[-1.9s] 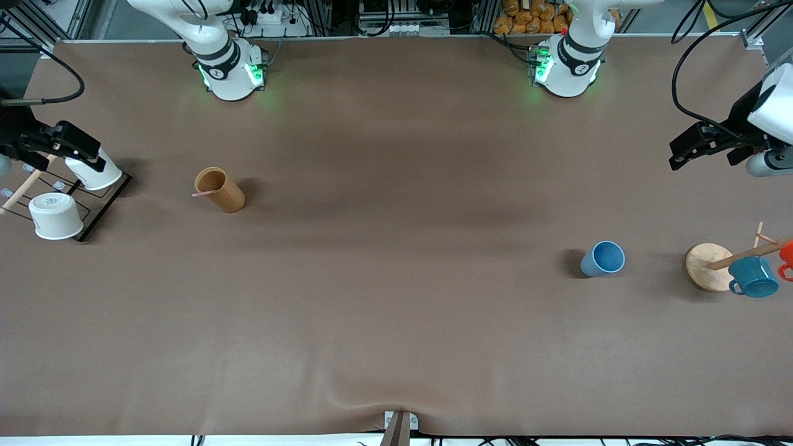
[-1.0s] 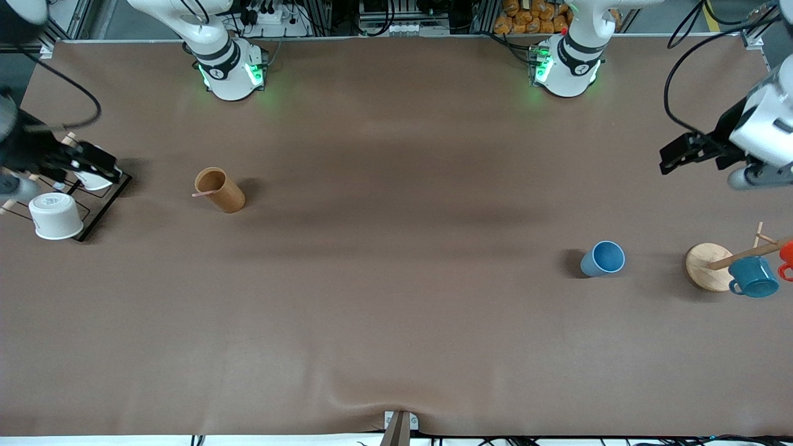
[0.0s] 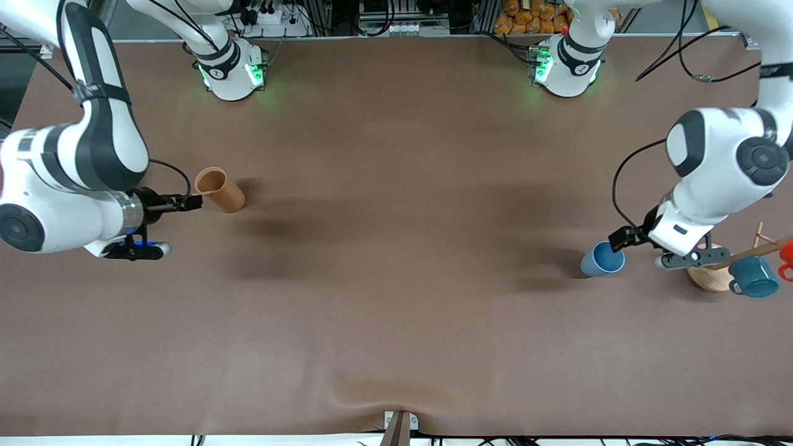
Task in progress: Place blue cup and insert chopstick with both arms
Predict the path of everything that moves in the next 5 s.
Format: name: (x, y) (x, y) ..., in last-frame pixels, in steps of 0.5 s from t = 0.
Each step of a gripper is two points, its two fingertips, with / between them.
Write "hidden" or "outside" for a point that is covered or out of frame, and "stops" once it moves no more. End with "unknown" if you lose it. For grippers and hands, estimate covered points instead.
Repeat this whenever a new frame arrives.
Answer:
blue cup: (602, 259) (602, 259) (602, 259) (601, 259) (571, 260) (495, 242) (422, 211) (404, 203) (393, 198) stops
pink chopstick: (212, 192) (212, 192) (212, 192) (212, 192) (212, 191) (193, 166) (185, 172) (230, 186) (278, 198) (316, 194) (354, 191)
robot's left gripper: (614, 249)/(652, 245) (605, 263)/(638, 259) (613, 261)/(640, 258) (615, 259)/(620, 258) (585, 260)/(587, 261) (507, 242)/(509, 242) (434, 207)/(435, 207) (408, 197)/(410, 196) (400, 196)/(411, 194) (412, 199)/(446, 186) (477, 213)/(516, 196)
robot's right gripper: (167, 198)/(199, 198) (188, 199)/(207, 200) (191, 196)/(204, 197) (192, 195)/(198, 195) (192, 193)/(196, 194) (165, 168)/(169, 168) (151, 162)/(155, 162) (196, 178)/(200, 179) (245, 188)/(249, 190) (285, 186)/(288, 188) (335, 177)/(338, 180)

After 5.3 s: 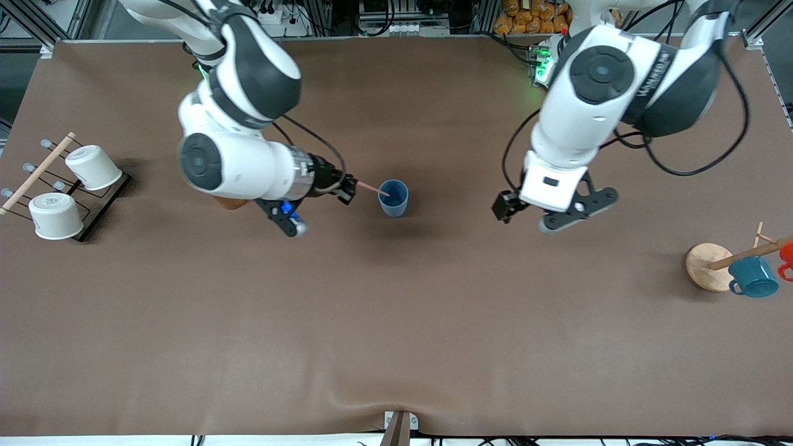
robot's left gripper: (507, 219)/(546, 202) (576, 222)/(621, 207) (623, 194)/(673, 183) (667, 174)/(720, 170) (666, 167)/(719, 164) (666, 160)/(718, 157) stops
robot's right gripper: (352, 179)/(355, 182) (363, 177)/(371, 184) (297, 169)/(325, 197) (190, 176)/(224, 198) (93, 182)/(133, 192) (62, 164)/(105, 168) (43, 150)/(90, 155) (47, 156)/(96, 157) (40, 154)/(91, 155) stops

